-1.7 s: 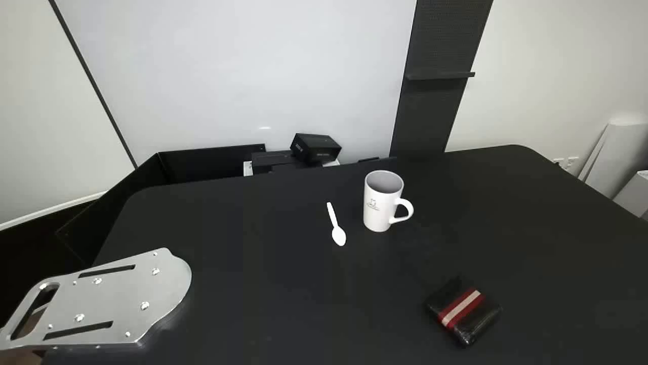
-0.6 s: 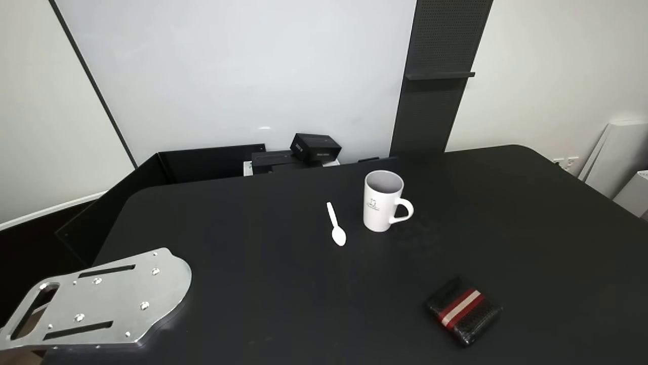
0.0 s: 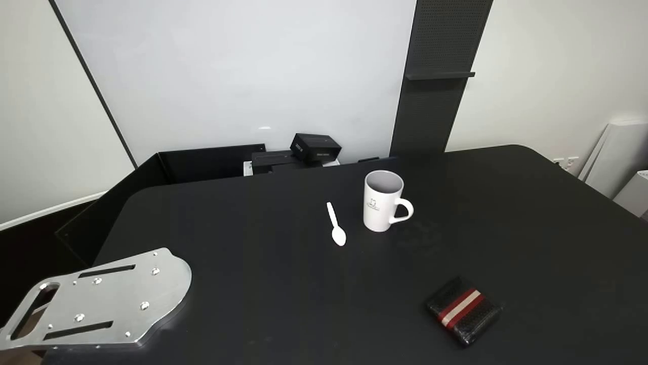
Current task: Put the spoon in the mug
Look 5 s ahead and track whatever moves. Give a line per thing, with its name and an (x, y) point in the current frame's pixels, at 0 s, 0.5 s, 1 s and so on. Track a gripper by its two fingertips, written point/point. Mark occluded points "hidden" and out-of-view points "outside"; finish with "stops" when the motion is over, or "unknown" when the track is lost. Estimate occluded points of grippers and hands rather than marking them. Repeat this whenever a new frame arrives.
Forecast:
gripper: outside (566, 11)/(512, 27) (470, 37)/(424, 48) (400, 67)/(356, 78) (377, 88)/(333, 99) (377, 86)/(333, 98) (365, 111)/(321, 118) (356, 140)/(313, 142) (352, 158)/(312, 158) (348, 168)/(310, 168) (340, 180)/(303, 180)

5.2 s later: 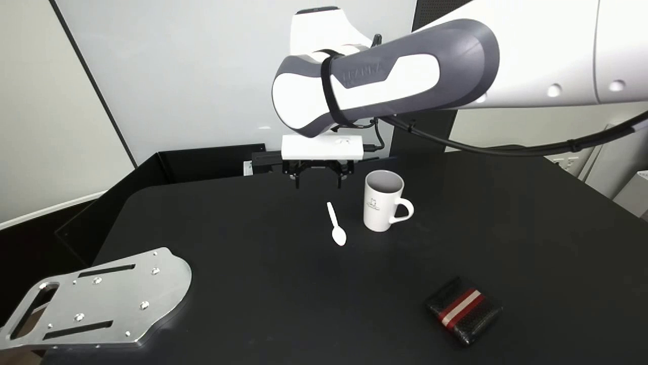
white plastic spoon: (336, 224) (336, 224) (336, 224) (336, 224) (342, 222) (346, 220) (348, 219) (351, 217) (352, 216) (350, 208) (348, 182)
white mug: (386, 201) (386, 201) (388, 201) (392, 201) (399, 200) stops
gripper: (337, 185)/(300, 185) (339, 196)/(302, 196) (344, 206)/(309, 207) (356, 213)/(321, 213) (362, 215)/(337, 215) (359, 212)/(343, 212) (367, 211)/(335, 211) (361, 211)/(343, 211) (356, 210)/(351, 210) (354, 205)/(351, 205) (347, 176)/(344, 176)

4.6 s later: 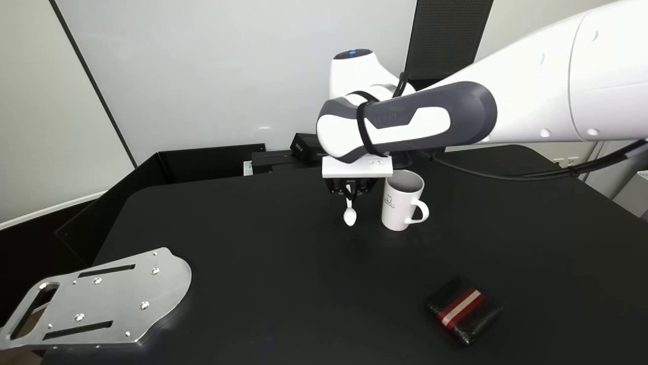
white plastic spoon: (349, 206) (347, 176) (345, 146) (343, 121) (340, 111) (347, 108) (370, 114) (389, 122) (408, 128) (419, 137) (419, 146)
gripper: (353, 200)/(350, 200) (348, 169)/(345, 169) (349, 134)/(346, 134) (345, 112)/(342, 112) (341, 97)/(337, 97) (345, 98)/(342, 98) (373, 104)/(369, 104) (389, 118)/(386, 119) (408, 131)/(404, 132) (424, 144)/(420, 144) (413, 158)/(409, 157)

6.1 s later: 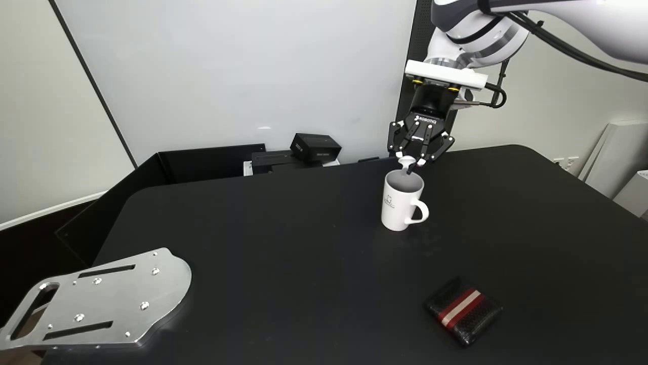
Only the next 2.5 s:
white plastic spoon: (406, 165) (412, 168) (403, 188) (397, 199) stops
gripper: (409, 176)/(405, 175) (415, 179)/(411, 178) (427, 184)/(413, 179) (430, 167)/(397, 154) (420, 117)/(377, 109) unknown

